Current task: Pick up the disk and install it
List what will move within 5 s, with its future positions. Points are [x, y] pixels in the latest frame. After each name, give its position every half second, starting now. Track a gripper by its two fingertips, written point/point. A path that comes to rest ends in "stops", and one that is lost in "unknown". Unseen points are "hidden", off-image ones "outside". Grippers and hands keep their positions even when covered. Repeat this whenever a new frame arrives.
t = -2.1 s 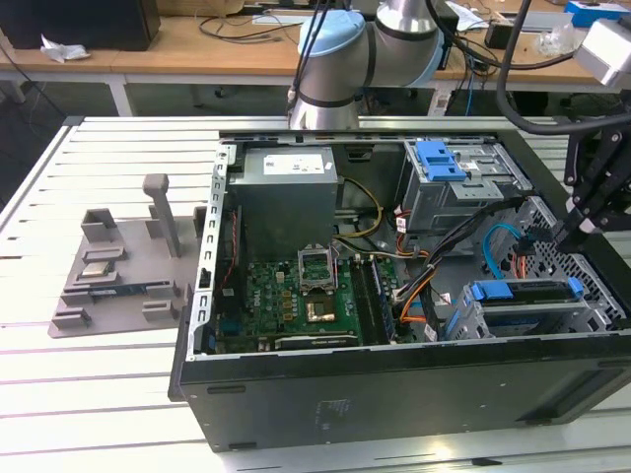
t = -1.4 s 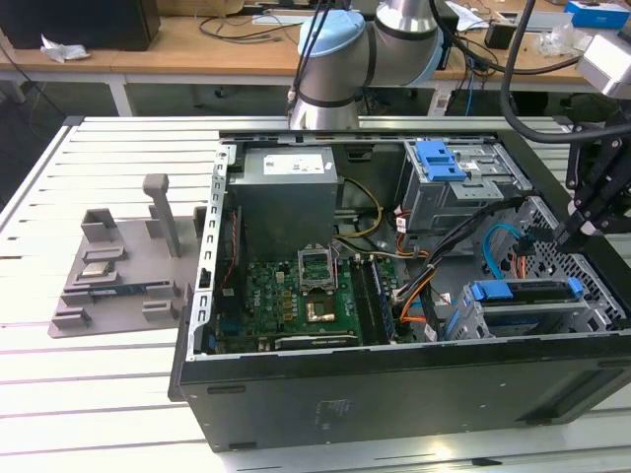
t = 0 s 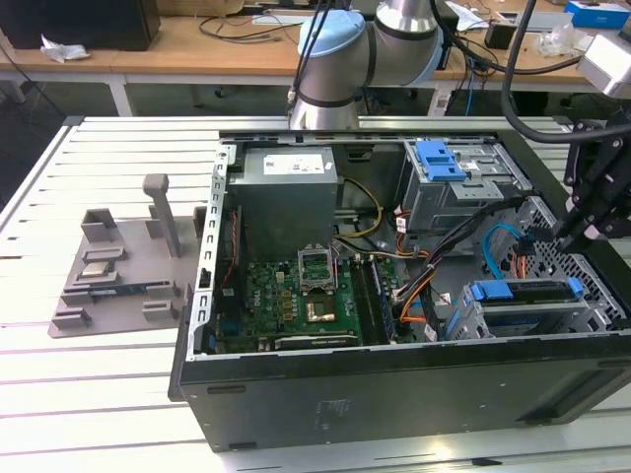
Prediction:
black two-finger gripper: [553, 240]/[565, 251] [549, 235]/[571, 255] [536, 235]/[557, 253] [524, 239]/[539, 250] [523, 242]/[532, 250] [523, 242]/[534, 251] [524, 242]/[535, 251] [525, 242]/[533, 249] [526, 242]/[532, 248] [524, 245]/[530, 251] [525, 247]/[530, 253]

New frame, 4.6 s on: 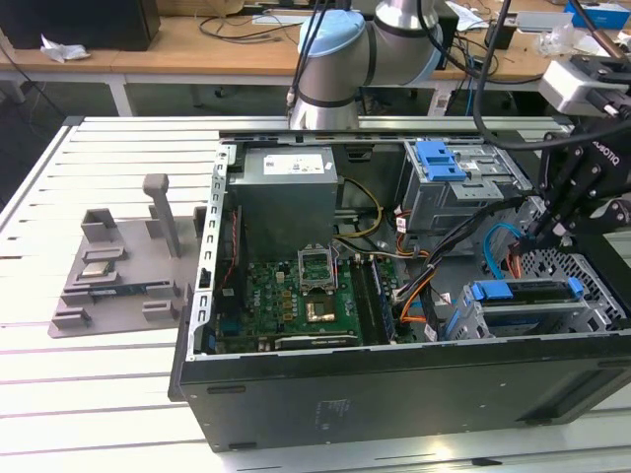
power cable with red-orange wires: [516, 259] [516, 260] [518, 262] [521, 263] [524, 264] [527, 265] [527, 266] [528, 267] stops
black two-finger gripper: [524, 245]/[529, 251] [525, 248]/[531, 254] [527, 252]/[533, 257] [530, 257]/[536, 263] [533, 263]/[539, 268] [536, 268]/[542, 274] [536, 271]/[541, 276] [535, 273]/[541, 279] [534, 275]/[540, 281] stops

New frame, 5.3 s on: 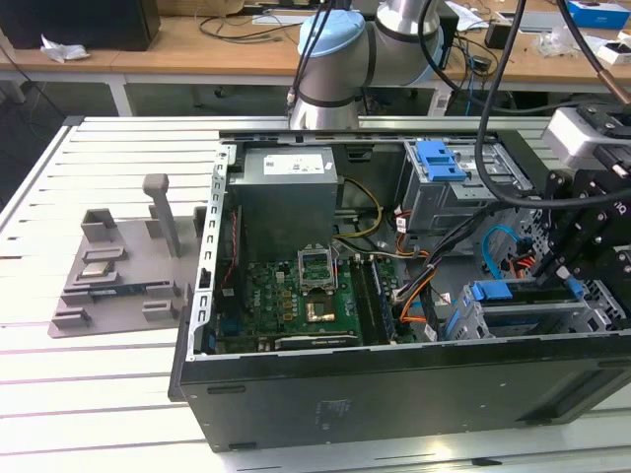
black two-finger gripper: [532, 280]/[538, 286] [537, 274]/[543, 281] [543, 262]/[550, 269] [550, 246]/[557, 252] [552, 243]/[559, 250] [554, 241]/[561, 247] [554, 237]/[563, 247] [550, 231]/[565, 249] [545, 225]/[563, 250] [535, 229]/[552, 253] [522, 239]/[535, 258]

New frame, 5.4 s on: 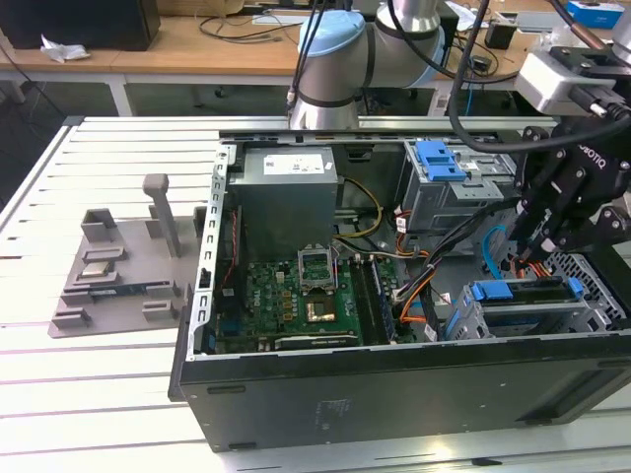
blue SATA data cable: [504, 249] [505, 251] [507, 253] [508, 254] [510, 256] stops
black two-finger gripper: [512, 247]/[522, 261] [514, 253]/[523, 265] [516, 258]/[524, 268] [518, 263]/[525, 272] [521, 268]/[527, 275] [524, 273]/[529, 279] [527, 278]/[532, 284] [525, 280]/[530, 287] [522, 278]/[528, 285] [518, 275]/[524, 282] [517, 274]/[523, 281]

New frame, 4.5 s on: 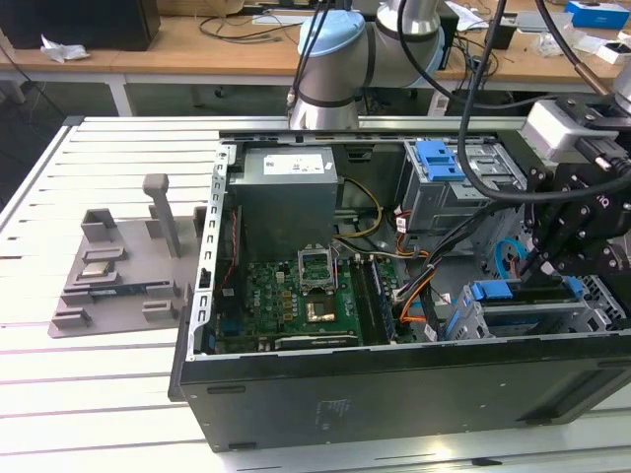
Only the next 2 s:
black two-finger gripper: [518, 275]/[524, 282] [517, 274]/[523, 281] [517, 273]/[524, 282] [520, 265]/[528, 274] [527, 251]/[534, 259]

